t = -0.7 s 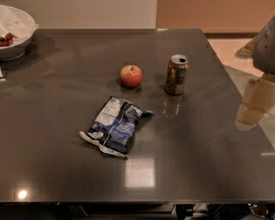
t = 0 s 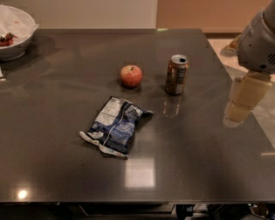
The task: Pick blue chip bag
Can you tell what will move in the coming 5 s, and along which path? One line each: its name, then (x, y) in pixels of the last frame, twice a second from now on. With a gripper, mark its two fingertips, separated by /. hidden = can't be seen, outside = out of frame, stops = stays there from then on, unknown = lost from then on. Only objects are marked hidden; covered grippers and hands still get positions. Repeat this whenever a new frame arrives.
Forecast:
blue chip bag: (116, 126) (116, 126) (116, 126) (116, 126) (116, 126) (116, 126) (116, 126) (115, 124) (117, 119) (118, 110) (115, 92)
robot gripper: (231, 125)/(222, 53) (202, 126)/(188, 56) (173, 126)/(155, 59) (155, 134)/(130, 72) (137, 141)/(105, 86) (134, 143)/(97, 98) (132, 144)/(97, 110) (125, 137)/(104, 119) (122, 125)/(110, 114) (121, 109)/(113, 101) (120, 89)/(112, 82)

